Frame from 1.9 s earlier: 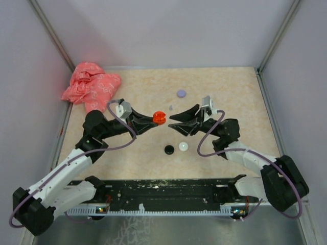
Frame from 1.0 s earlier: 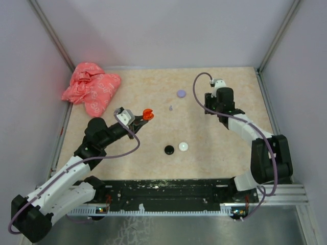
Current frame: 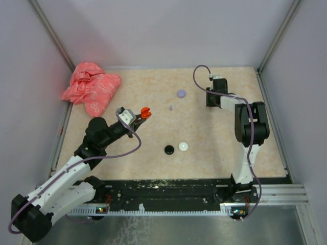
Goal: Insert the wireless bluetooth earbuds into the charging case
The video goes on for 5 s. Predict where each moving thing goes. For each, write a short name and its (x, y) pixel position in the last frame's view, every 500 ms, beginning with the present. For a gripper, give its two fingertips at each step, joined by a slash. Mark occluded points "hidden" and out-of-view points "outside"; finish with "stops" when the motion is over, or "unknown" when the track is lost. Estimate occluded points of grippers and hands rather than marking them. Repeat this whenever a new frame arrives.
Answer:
robot's right gripper: (207, 104)/(210, 104) (198, 114)/(199, 114) (191, 129)/(195, 127) (199, 124)/(203, 122) (194, 122)/(199, 121) (190, 124)/(195, 124) (189, 123)/(193, 123) (188, 123)/(192, 123) (187, 124)/(190, 123) (187, 125)/(189, 124) (180, 110)/(182, 109)

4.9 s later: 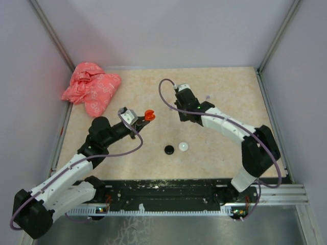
robot's right gripper: (182, 116)/(184, 115) (170, 106)/(172, 105) (156, 111)/(158, 109) (150, 113)/(152, 111) (150, 114)/(152, 112) (150, 115)/(152, 112) (149, 118)/(150, 115) (149, 119)/(150, 117) (147, 119)/(150, 115) (148, 121)/(154, 113) (159, 114)/(166, 105)

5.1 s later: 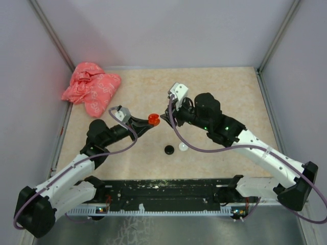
orange charging case: (154, 119) (155, 121) (155, 120) (155, 120) (155, 122) (156, 123) (155, 125) (155, 125) (152, 131) (154, 146) (157, 153)
robot's left gripper: (152, 123)/(153, 124) (153, 124)/(154, 126) (153, 124)/(153, 125) (153, 124)/(153, 125) (153, 124)/(153, 126) (154, 126)/(154, 128) (154, 129)/(155, 130) (154, 126)/(154, 127) (150, 131)/(151, 132) (150, 153)/(151, 153) (154, 154)/(157, 154)
robot's right gripper: (161, 115)/(168, 106) (159, 120)/(166, 111) (159, 121)/(165, 112) (157, 124)/(162, 114) (154, 123)/(159, 114) (158, 118)/(163, 109) (153, 130)/(156, 122) (155, 130)/(157, 121) (168, 130)/(177, 124) (181, 139)/(195, 134) (181, 138)/(196, 133)

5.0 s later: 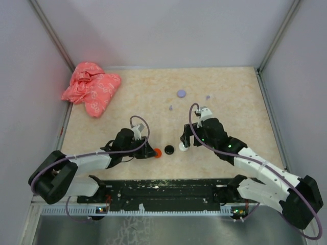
purple charging case: (181, 93) (181, 93) (181, 93) hidden hidden hidden (167, 129) (165, 130) (163, 131) (163, 134) (164, 137)
robot's left gripper: (154, 154)/(157, 154) (142, 145)/(154, 145) (133, 135)/(148, 136) (136, 136)/(150, 137) (137, 135)/(151, 136) (141, 130)/(154, 131) (148, 128)/(157, 129) (156, 131)/(162, 132) (162, 132)/(163, 132) (160, 130)/(162, 131) (163, 136)/(163, 139)
robot's right gripper: (181, 138)/(196, 133) (178, 118)/(193, 114) (179, 101)/(191, 99) (176, 96)/(185, 94) (179, 101)/(186, 99) (175, 115)/(182, 112) (165, 130)/(172, 124) (160, 133)/(166, 126) (159, 135)/(165, 127) (158, 140)/(165, 128) (165, 146)/(169, 132)

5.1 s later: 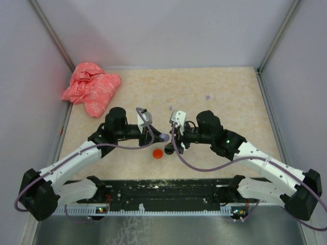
purple charging case: (164, 137) (164, 141) (164, 144) (163, 140) (161, 135) (162, 134) (163, 133) (163, 129) (163, 126) (164, 127) (166, 127)
robot's left gripper: (163, 137)/(164, 140) (165, 142)/(164, 146) (165, 143)/(164, 147) (156, 134)/(158, 143) (159, 133)/(160, 141) (160, 139)/(160, 140) (162, 134)/(162, 135) (161, 126)/(162, 128) (162, 125)/(164, 127) (164, 127)/(165, 129) (166, 129)/(169, 135)
robot's right gripper: (166, 145)/(169, 133) (166, 147)/(167, 139) (166, 146)/(166, 144) (166, 138)/(167, 135) (163, 136)/(163, 133) (162, 139)/(163, 136) (162, 138)/(167, 126) (164, 126)/(175, 122) (162, 124)/(168, 126) (162, 124)/(167, 127) (165, 126)/(167, 128)

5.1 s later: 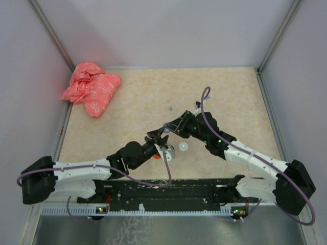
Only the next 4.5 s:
purple charging case: (167, 128) (166, 127) (167, 126) (166, 130) (165, 134) (164, 137) (163, 137) stops
robot's left gripper: (166, 129)/(169, 136) (163, 127)/(169, 139) (159, 130)/(163, 141) (163, 136)/(164, 144) (165, 138)/(165, 144) (164, 141)/(164, 142) (163, 139)/(163, 141) (163, 138)/(163, 143) stops
robot's right gripper: (165, 125)/(167, 127) (167, 121)/(169, 123) (167, 126)/(169, 124) (166, 134)/(167, 131) (164, 140)/(163, 136) stops

